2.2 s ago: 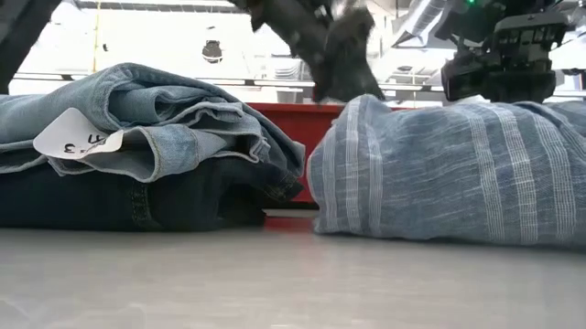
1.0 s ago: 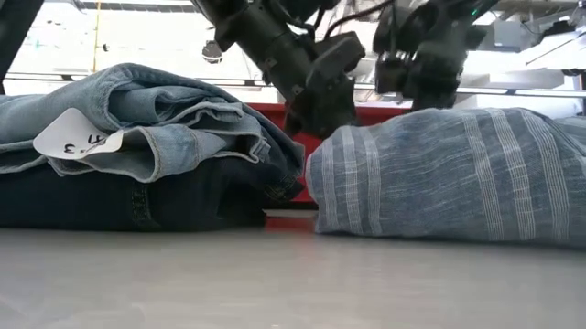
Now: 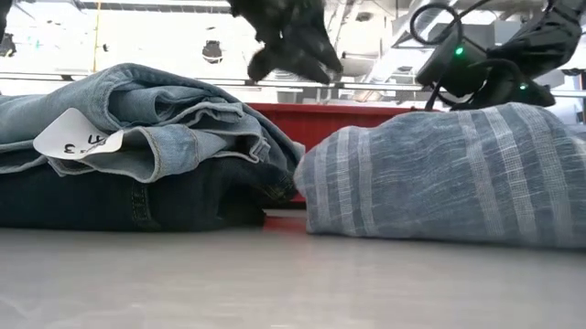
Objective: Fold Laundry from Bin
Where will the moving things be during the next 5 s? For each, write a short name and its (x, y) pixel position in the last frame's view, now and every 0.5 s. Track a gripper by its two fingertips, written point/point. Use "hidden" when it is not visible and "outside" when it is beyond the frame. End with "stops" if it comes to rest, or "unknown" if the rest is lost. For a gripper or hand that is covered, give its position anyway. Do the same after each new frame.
blue striped shirt: (447, 177) (465, 174) (376, 122) (342, 84) (273, 53) (183, 58) (160, 56) (175, 54) (223, 56) (230, 55) (155, 49)
robot's left gripper: (331, 83)/(340, 73) (233, 26)/(241, 18) (185, 36)/(192, 25) (174, 28)/(179, 17) outside outside outside outside outside stops
robot's right gripper: (440, 239)/(434, 236) (456, 209)/(456, 210) outside outside outside outside outside outside (228, 7)/(229, 11) outside outside

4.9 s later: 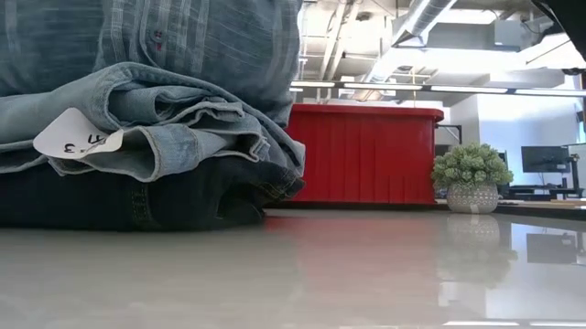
blue striped shirt: (156, 48) (154, 55) (154, 62) (154, 64) (154, 64) (155, 66) (156, 68) (157, 69) (157, 68) (157, 68) (151, 79)
robot's left gripper: outside outside (149, 67)/(152, 61) (152, 89)/(156, 86) (153, 90)/(157, 87) (152, 91)/(156, 87) (148, 94)/(152, 90) (138, 116)/(143, 113) (154, 88)/(159, 84) (168, 36)/(172, 25) (143, 123)/(151, 115)
robot's right gripper: outside (163, 37)/(165, 42) (184, 87)/(186, 91) (222, 26)/(231, 51) (250, 58)/(262, 68) (260, 71)/(266, 77) (292, 94)/(292, 94) (311, 99)/(313, 99) (276, 21)/(284, 32) outside/(193, 5) (152, 68)/(153, 69)

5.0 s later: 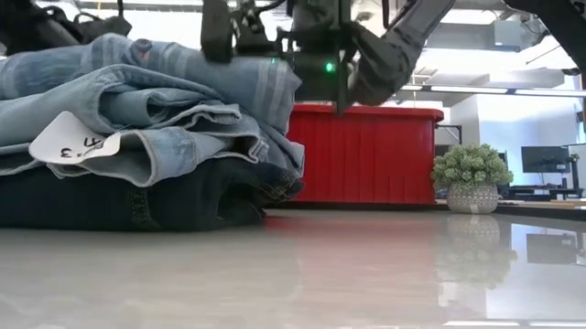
robot's left gripper: (143, 123)/(151, 115) (151, 119)/(158, 113) (182, 35)/(184, 23) (209, 98)/(217, 88) (214, 102)/(223, 92) (217, 100)/(225, 90) (232, 80)/(237, 67) (220, 51)/(219, 34) (224, 62)/(228, 46) (220, 69)/(227, 56) (222, 73)/(229, 59)
robot's right gripper: (152, 68)/(153, 69) (165, 56)/(166, 57) (267, 51)/(268, 52) (295, 131)/(298, 133) (308, 182)/(320, 185) (313, 163)/(313, 163) (313, 26)/(313, 26) outside (309, 107)/(311, 109) (314, 193)/(328, 198) (319, 157)/(320, 157)

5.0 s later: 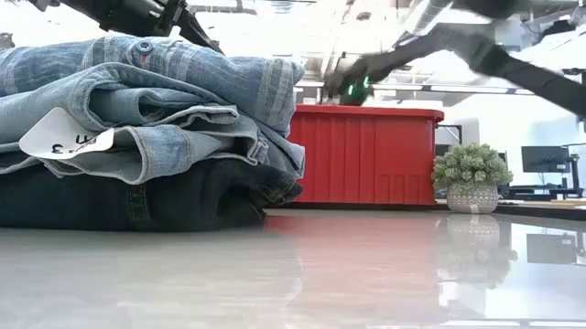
black Puma boxer shorts: hidden hidden (490, 64) (478, 106) (458, 175) (451, 203) (451, 203) (447, 197) (466, 125) (479, 131) (479, 140)
robot's left gripper: (222, 73)/(229, 59) (226, 68)/(231, 53) (226, 31)/(222, 10) (251, 46)/(249, 20) outside outside outside outside outside outside outside
robot's right gripper: (319, 157)/(320, 157) (315, 28)/(316, 28) outside outside outside (468, 142)/(478, 168) (439, 178)/(455, 203) (424, 147)/(424, 148) outside outside outside

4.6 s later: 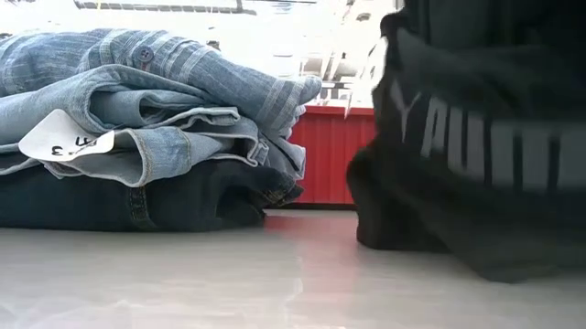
black Puma boxer shorts: (481, 137) (479, 140) (478, 142) (478, 142) (464, 134) (385, 125) (353, 149) (335, 154) (329, 155) (331, 163) (378, 128)
robot's left gripper: outside outside (389, 8)/outside (414, 48)/(415, 12) outside outside outside (275, 5)/(276, 5) (268, 27)/(268, 27) (252, 53)/(252, 53) (264, 41)/(264, 41)
robot's right gripper: outside outside outside outside outside outside outside outside/(452, 8) (435, 159)/(383, 157) (426, 222)/(400, 220) (482, 37)/(482, 37)

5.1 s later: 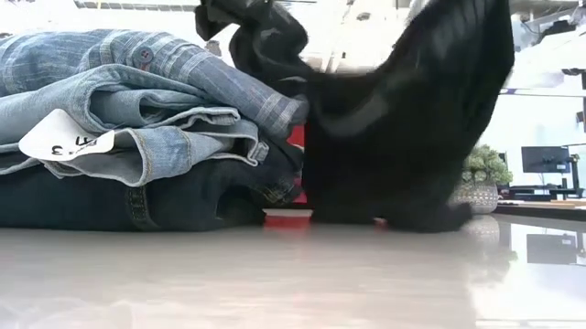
black Puma boxer shorts: (389, 119) (444, 96) (457, 91) (516, 93) (489, 100) (528, 97) (508, 97) (499, 95) (510, 100) (496, 104) (455, 133)
robot's left gripper: (275, 33)/(275, 33) (291, 17)/(291, 17) outside (361, 37)/(379, 5) (397, 80)/(431, 63) (400, 123)/(440, 114) (449, 136)/(510, 126) (407, 93)/(459, 98) (421, 120)/(458, 118) (406, 53)/(407, 53) outside

